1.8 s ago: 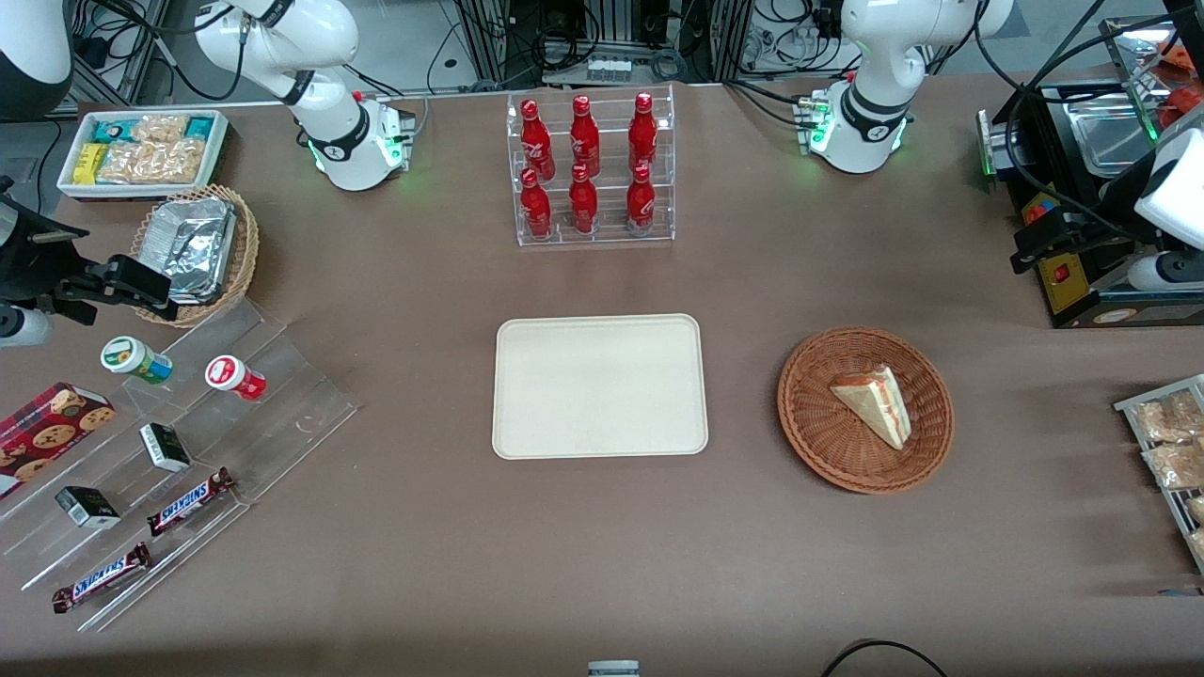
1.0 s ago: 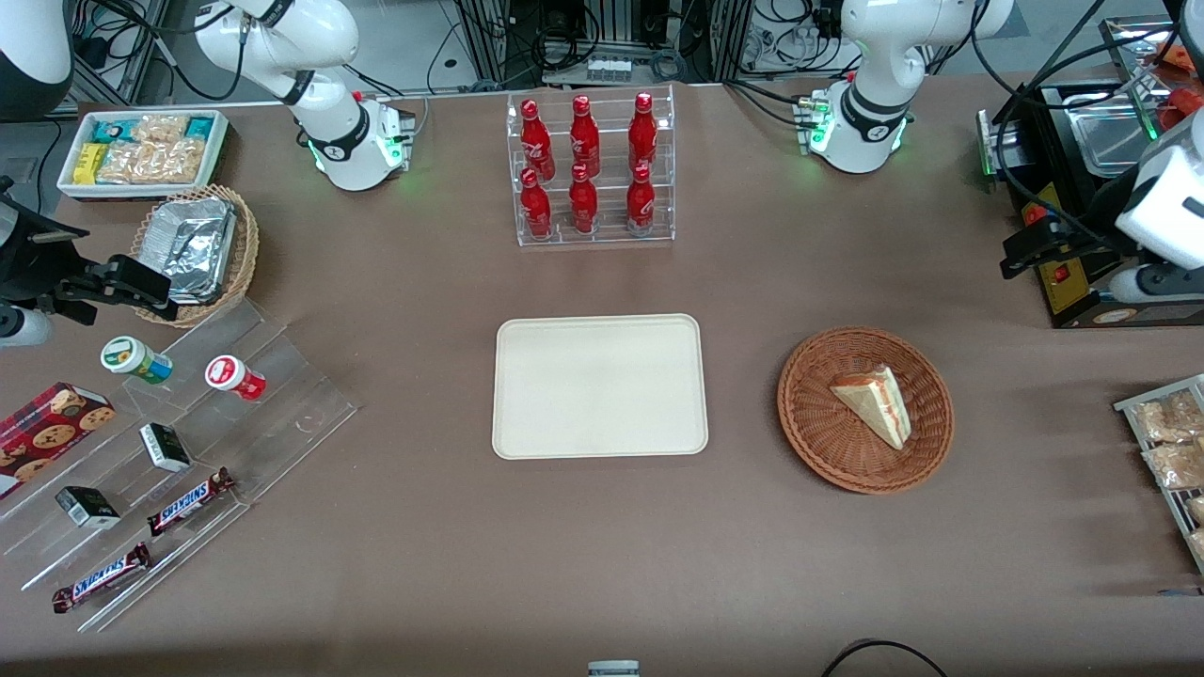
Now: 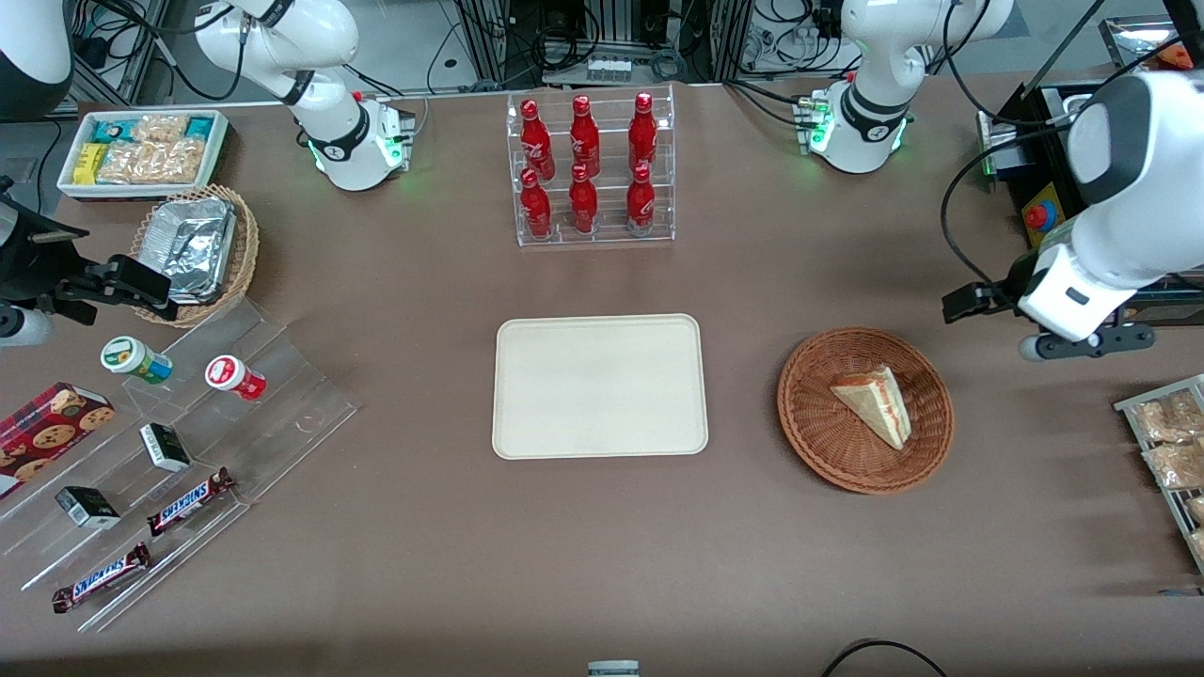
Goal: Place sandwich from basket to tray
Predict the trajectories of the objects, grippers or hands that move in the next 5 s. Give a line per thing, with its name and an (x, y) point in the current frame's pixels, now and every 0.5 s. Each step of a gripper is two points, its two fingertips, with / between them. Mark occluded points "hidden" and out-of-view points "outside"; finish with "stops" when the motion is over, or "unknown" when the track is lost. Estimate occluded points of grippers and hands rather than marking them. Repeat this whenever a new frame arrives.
gripper: (949, 316)/(1012, 308) (923, 341)/(978, 323) (901, 362)/(951, 337) (888, 381)/(931, 350) (877, 394)/(916, 359) (875, 400)/(910, 362) (869, 407)/(902, 368) (863, 405)/(894, 369) (867, 395)/(880, 379) (882, 390)/(889, 382) (892, 390)/(899, 384)

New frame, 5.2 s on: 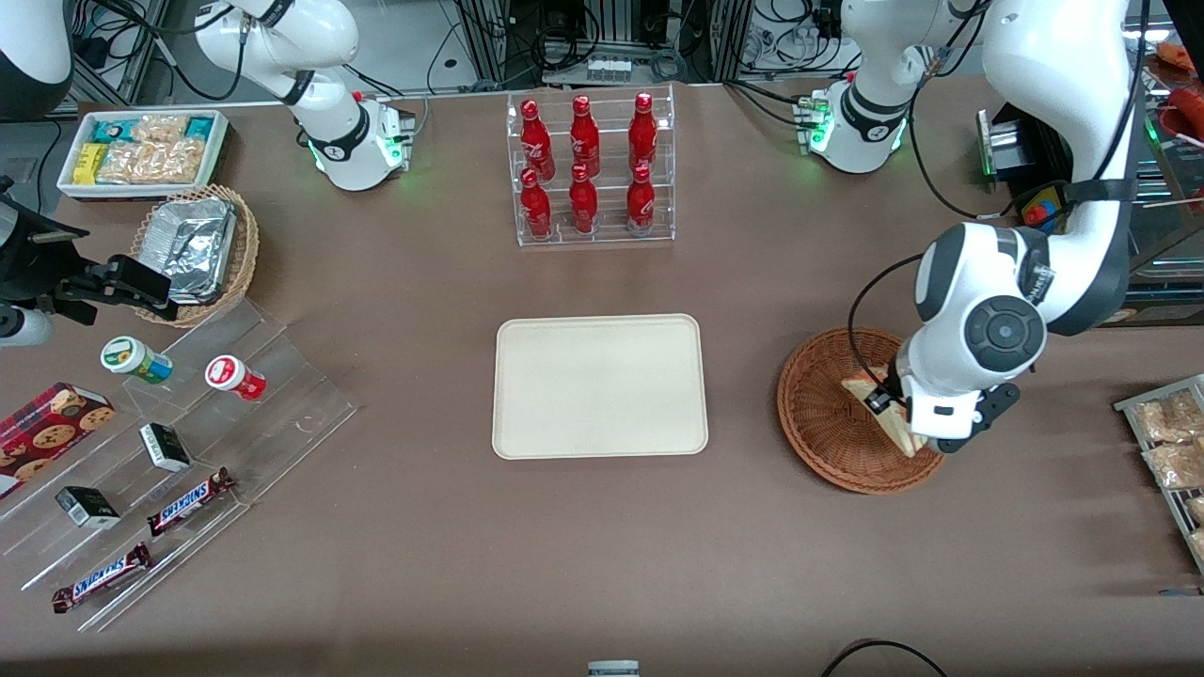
triangular sandwich: (890, 410) (826, 401) (751, 383) (681, 381) (652, 389) (647, 398) stops
gripper: (883, 389)/(890, 384) (821, 377)/(829, 372) (746, 353)/(755, 351) (679, 352)/(688, 352) (656, 368)/(664, 369) (650, 377)/(658, 377) (646, 376)/(654, 375) (645, 375)/(653, 374) (632, 376)/(667, 374) (625, 377)/(675, 373) (629, 392)/(680, 384)

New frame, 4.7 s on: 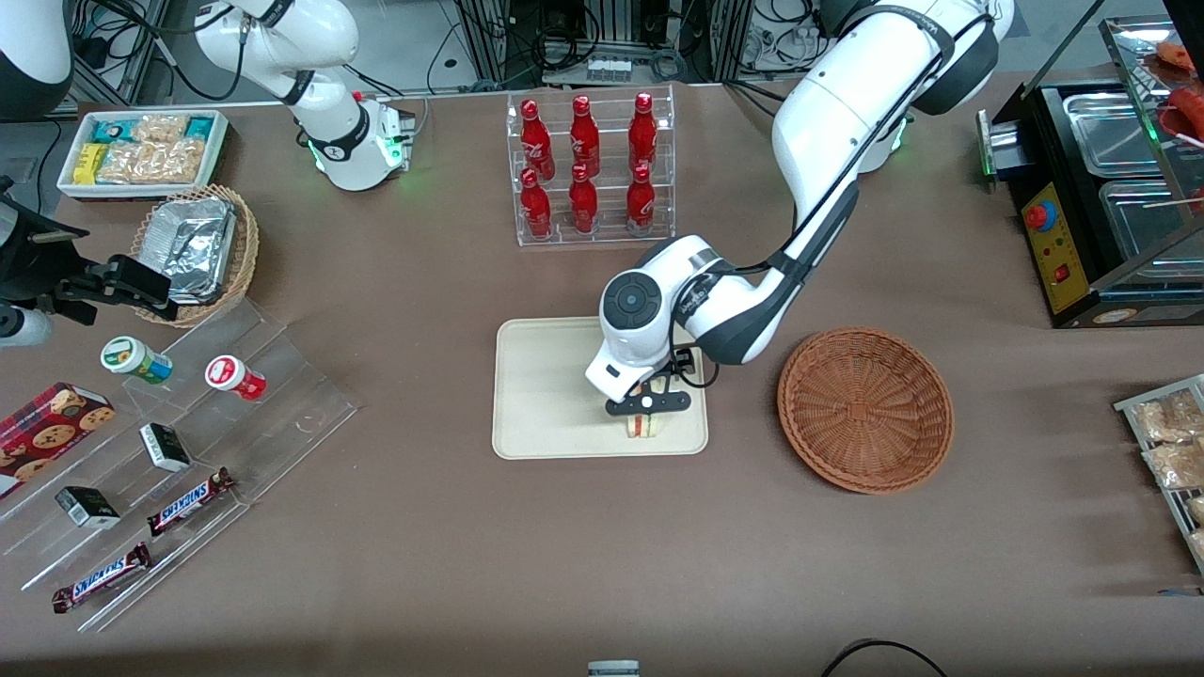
gripper: (625, 381)/(675, 375) (638, 402)/(690, 392) (683, 421)/(741, 407) (816, 456)/(877, 431) (907, 437)/(973, 415) (968, 382)/(1039, 363) (951, 339)/(1021, 322) (938, 310)/(1007, 294) (949, 271)/(1022, 262) (959, 247)/(1034, 241) (960, 244)/(1036, 241)

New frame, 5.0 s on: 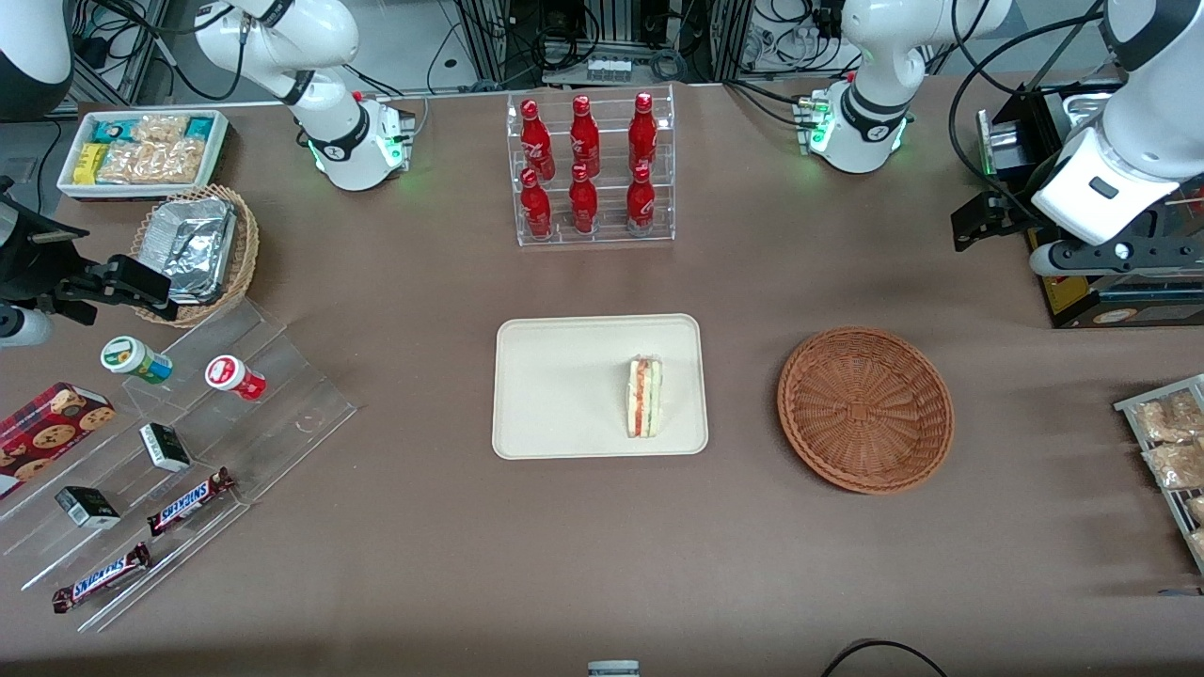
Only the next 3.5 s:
gripper: (960, 244)/(1036, 241) (985, 246)/(1061, 240) (1004, 243)/(1082, 236) (1020, 232)/(1099, 225) (1021, 232)/(1100, 224) (1034, 222)/(1113, 216) (1034, 222)/(1113, 215) (1036, 237)/(1115, 231)

